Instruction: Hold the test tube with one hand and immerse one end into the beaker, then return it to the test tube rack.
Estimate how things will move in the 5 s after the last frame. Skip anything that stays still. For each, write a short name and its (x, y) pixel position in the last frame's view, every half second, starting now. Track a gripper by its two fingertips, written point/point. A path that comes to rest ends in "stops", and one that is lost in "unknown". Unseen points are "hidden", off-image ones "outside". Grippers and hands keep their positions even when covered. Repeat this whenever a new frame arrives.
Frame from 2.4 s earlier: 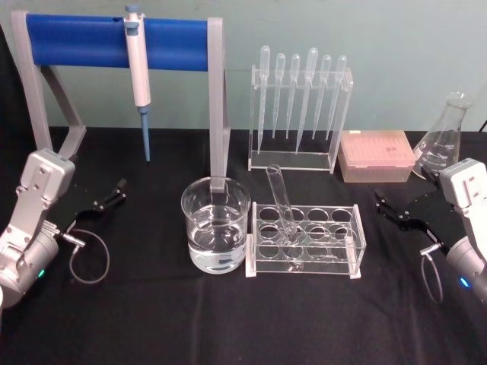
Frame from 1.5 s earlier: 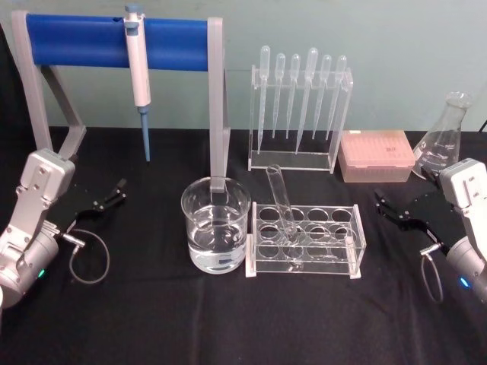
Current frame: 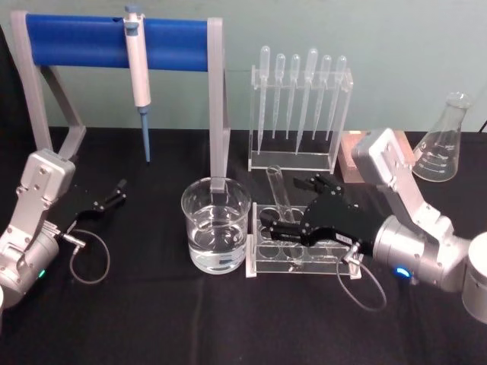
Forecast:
glass test tube: (285, 215) (285, 215) (286, 212) (297, 175) (305, 155) (306, 158) (305, 162) stops
robot's right gripper: (265, 222)/(297, 184) (264, 211)/(285, 185) (273, 204)/(280, 194) (282, 167)/(290, 159) (298, 135)/(307, 127) (294, 148)/(304, 140) stops

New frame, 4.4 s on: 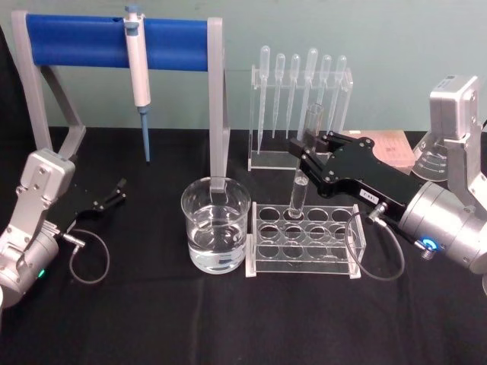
glass test tube: (305, 162) (305, 162) (305, 162) (305, 162) (305, 162) (304, 156) (270, 141) (226, 141) (216, 169) (216, 189) (216, 195)
robot's right gripper: (294, 148)/(303, 141) (294, 148)/(303, 141) (294, 148)/(303, 141) (294, 148)/(303, 141) (294, 148)/(303, 141) (294, 148)/(303, 140) (255, 122)/(265, 113) (207, 127)/(215, 118) (201, 161)/(209, 152) (204, 179)/(212, 169) (203, 185)/(211, 177)

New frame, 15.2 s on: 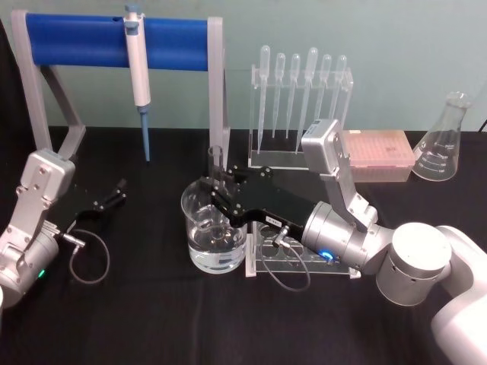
glass test tube: (216, 197) (216, 197) (216, 197) (216, 197) (216, 193) (224, 172) (261, 145) (283, 147) (294, 170) (303, 190) (299, 200)
robot's right gripper: (205, 185)/(212, 176) (205, 185)/(212, 176) (205, 185)/(212, 176) (205, 185)/(212, 176) (205, 185)/(212, 176) (203, 151)/(211, 141) (240, 113)/(249, 102) (293, 145)/(302, 135) (294, 170)/(302, 161) (294, 179)/(301, 170) (293, 191)/(301, 182)

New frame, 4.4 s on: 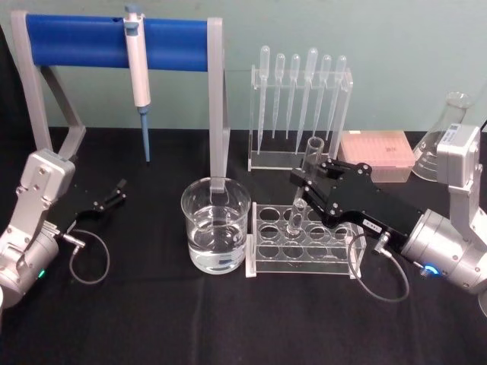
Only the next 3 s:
glass test tube: (304, 188) (300, 198) (297, 209) (293, 219) (290, 222) stops
robot's right gripper: (294, 177)/(302, 168) (293, 189)/(300, 180) (291, 199)/(298, 191) (283, 217)/(298, 198) (312, 240)/(344, 205) (381, 202)/(426, 181) (374, 197)/(419, 179)

